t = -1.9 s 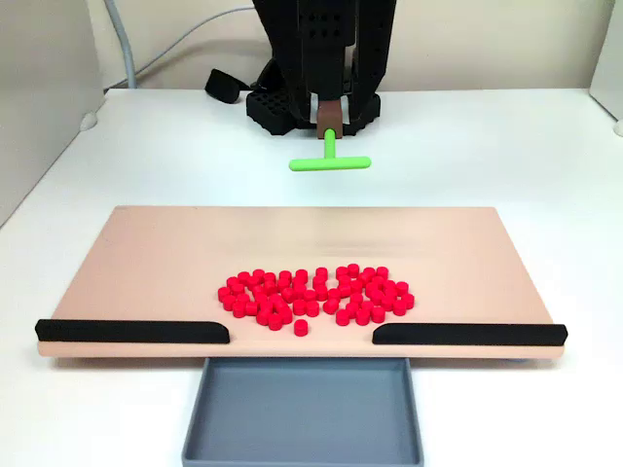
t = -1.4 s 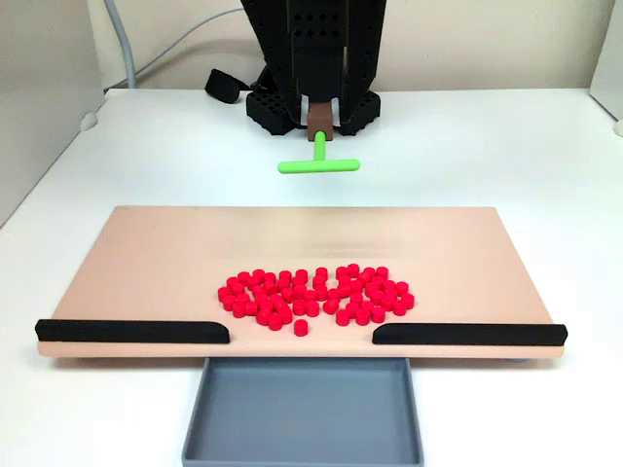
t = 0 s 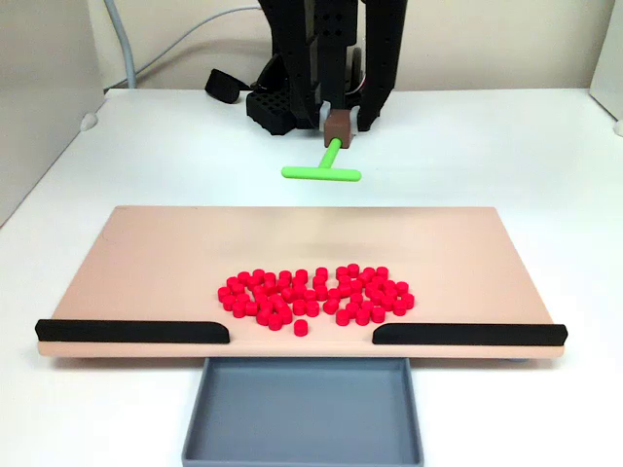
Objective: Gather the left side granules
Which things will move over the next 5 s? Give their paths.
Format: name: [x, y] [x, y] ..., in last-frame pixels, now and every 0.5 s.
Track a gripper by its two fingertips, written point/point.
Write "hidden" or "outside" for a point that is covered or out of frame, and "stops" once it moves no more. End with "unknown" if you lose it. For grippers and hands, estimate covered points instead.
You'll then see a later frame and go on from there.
green T-shaped pusher with brown handle: [330, 152] [364, 148] [386, 151] [408, 160] [429, 169] [449, 179] [457, 196] [466, 212] [467, 232] [467, 249] [466, 262]
gripper: [328, 133]/[343, 135] [364, 128]/[379, 130] [383, 129]/[398, 132] [411, 132]/[424, 137] [447, 150]/[460, 156] [469, 163]/[481, 170] [502, 181]/[512, 189] [499, 195]/[509, 204] [506, 220]/[515, 229] [501, 233]/[510, 242] [499, 240]/[508, 250]

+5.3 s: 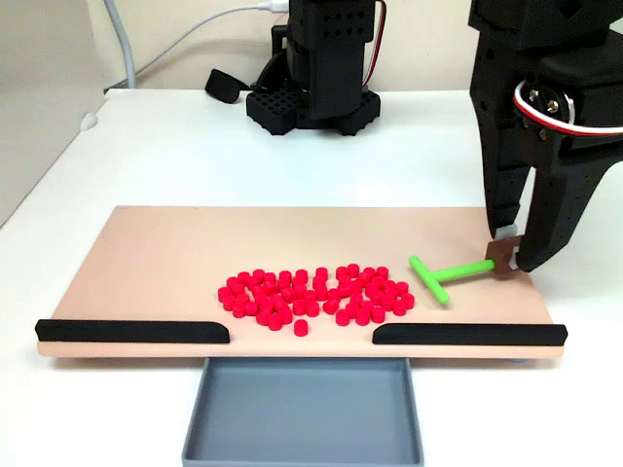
green T-shaped pusher with brown handle: [468, 270] [468, 266] [469, 270] [468, 281] [468, 286] [468, 288] [462, 289] [457, 290] [445, 292] [432, 294] [423, 294]
gripper: [502, 251]/[511, 261] [508, 251]/[515, 261] [503, 260]/[508, 270] [510, 268]/[515, 279] [511, 275]/[516, 286] [505, 278]/[510, 289] [501, 280]/[506, 291] [496, 281]/[500, 292] [485, 283]/[489, 294] [474, 285]/[477, 297] [461, 288]/[464, 299]

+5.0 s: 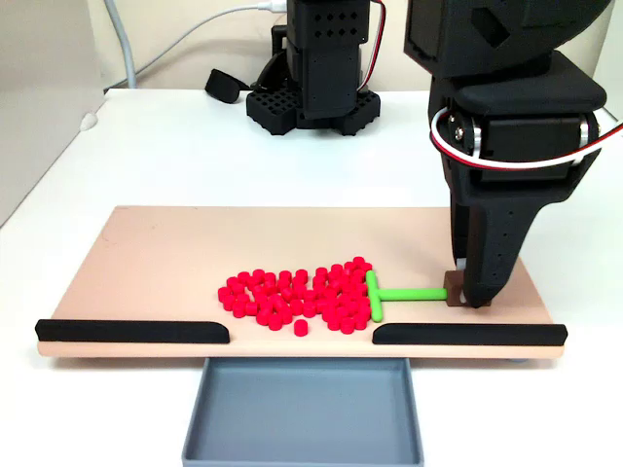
green T-shaped pusher with brown handle: [423, 294] [416, 293] [408, 293] [404, 241] [346, 199] [285, 202] [277, 215] [304, 207] [311, 204] stops
gripper: [461, 288]/[464, 299] [450, 288]/[452, 300] [446, 286]/[449, 298] [441, 233]/[443, 243] [375, 183]/[382, 192] [300, 183]/[313, 188] [273, 198]/[289, 201] [300, 183]/[316, 184] stops

